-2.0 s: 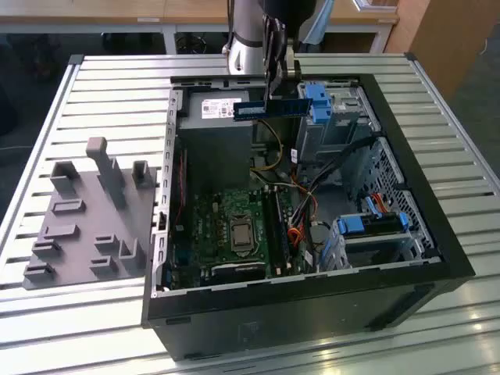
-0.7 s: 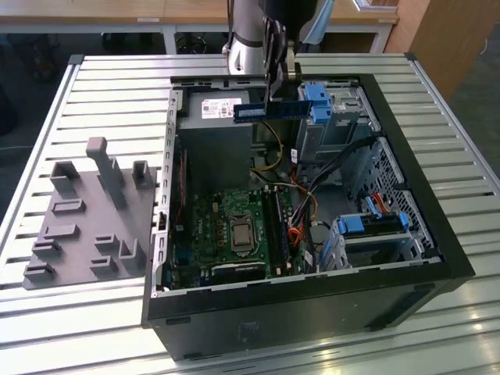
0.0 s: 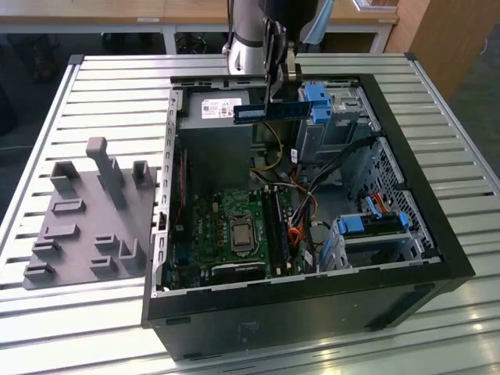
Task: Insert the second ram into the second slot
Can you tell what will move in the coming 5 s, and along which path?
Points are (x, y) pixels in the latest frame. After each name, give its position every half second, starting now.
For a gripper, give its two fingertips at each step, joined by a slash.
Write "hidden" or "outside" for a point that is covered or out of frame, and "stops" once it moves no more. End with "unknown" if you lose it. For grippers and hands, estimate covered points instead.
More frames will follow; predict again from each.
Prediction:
blue RAM stick: (273, 112) (273, 114) (273, 115) (273, 117) (274, 119) (274, 120) stops
black robot gripper: (273, 111)/(273, 109) (273, 112)/(273, 110) (274, 114)/(274, 112) (274, 115)/(274, 113) (274, 117)/(274, 115) (275, 119)/(275, 116) stops

